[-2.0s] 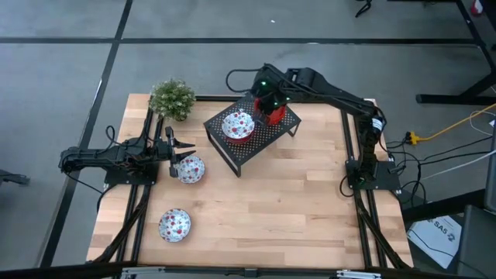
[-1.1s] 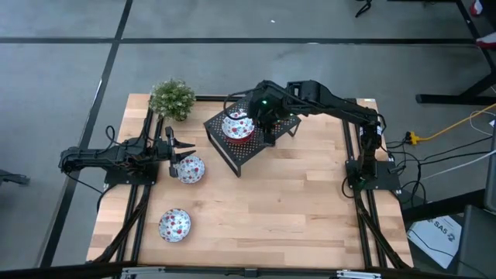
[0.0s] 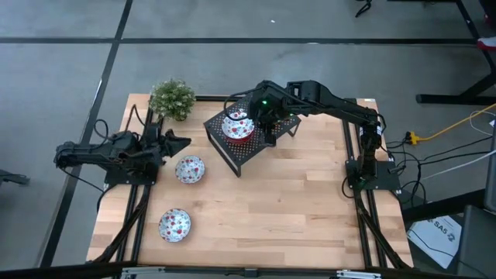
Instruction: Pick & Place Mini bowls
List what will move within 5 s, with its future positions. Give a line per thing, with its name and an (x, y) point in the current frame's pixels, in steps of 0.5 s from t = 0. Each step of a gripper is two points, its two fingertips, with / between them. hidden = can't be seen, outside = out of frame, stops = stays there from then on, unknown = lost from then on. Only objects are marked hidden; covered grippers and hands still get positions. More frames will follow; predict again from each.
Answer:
robot's left gripper: (191, 140)/(191, 142) (204, 148)/(204, 152) (205, 167)/(205, 171) (204, 178)/(204, 183) (202, 184)/(203, 188) (202, 183)/(204, 187) (202, 183)/(203, 187) (200, 175)/(201, 179) (198, 177)/(200, 182) stops
robot's right gripper: (253, 124)/(253, 123) (263, 129)/(263, 128) (276, 145)/(276, 144) (294, 159)/(294, 158) (307, 173)/(307, 172) (315, 176)/(315, 175) (312, 173)/(312, 172) stops

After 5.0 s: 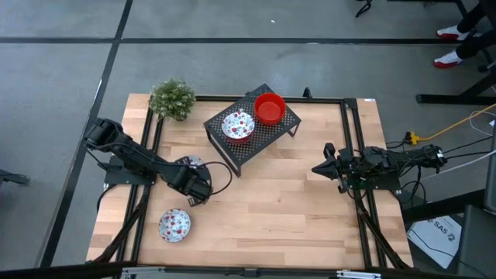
floral mini bowl with red outside: (190, 169) (192, 171) (193, 172) (196, 174) (196, 167) (200, 142) (202, 114) (209, 94) (225, 100) (237, 115) (239, 122)
robot's left gripper: (195, 179)/(197, 183) (196, 180)/(196, 180) (197, 184)/(197, 184) (194, 185)/(194, 185) (194, 179)/(194, 179) (198, 156)/(198, 156) (200, 124)/(200, 124) (205, 103)/(205, 103) (223, 113)/(223, 113) (228, 127)/(228, 127) (232, 133)/(232, 133)

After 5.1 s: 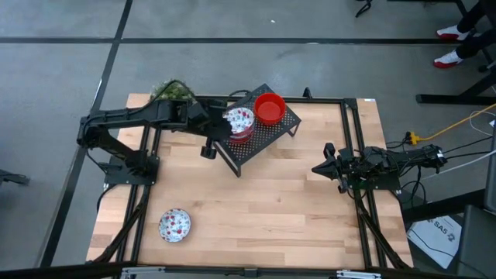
robot's left gripper: (232, 133)/(232, 133) (231, 133)/(231, 134) (233, 129)/(232, 134) (226, 125)/(226, 132) (221, 144)/(220, 151) (207, 182)/(204, 189) (175, 222)/(171, 230) (166, 233)/(162, 241) (173, 238)/(170, 244) stops

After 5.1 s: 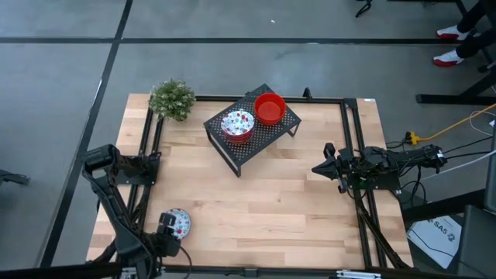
floral mini bowl with red outside: (174, 225) (174, 225) (175, 225) (175, 224) (177, 220) (185, 214) (197, 200) (214, 174) (220, 147) (226, 121) (229, 106)
robot's left gripper: (175, 237)/(174, 243) (175, 239)/(174, 242) (175, 241)/(175, 241) (173, 241)/(173, 242) (174, 237)/(174, 237) (181, 228)/(181, 229) (195, 219)/(195, 220) (216, 186)/(216, 186) (225, 152)/(225, 152) (231, 133)/(232, 134) (235, 116)/(235, 116)

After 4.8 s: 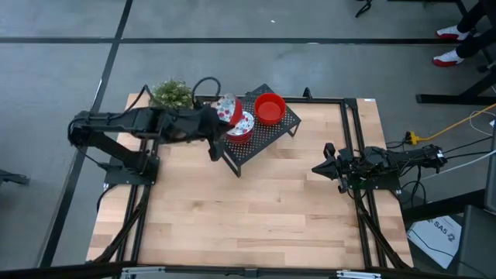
floral mini bowl with red outside: (228, 111) (232, 98) (237, 109) (238, 115) (238, 120) stops
robot's left gripper: (233, 124)/(233, 125) (236, 113)/(236, 113) (241, 122)/(241, 123) (242, 131)/(242, 132) (241, 128)/(242, 131) (240, 125)/(242, 132) (226, 118)/(228, 126) (216, 146)/(216, 153) (202, 151)/(201, 156) (196, 143)/(196, 148) (196, 141)/(197, 145)

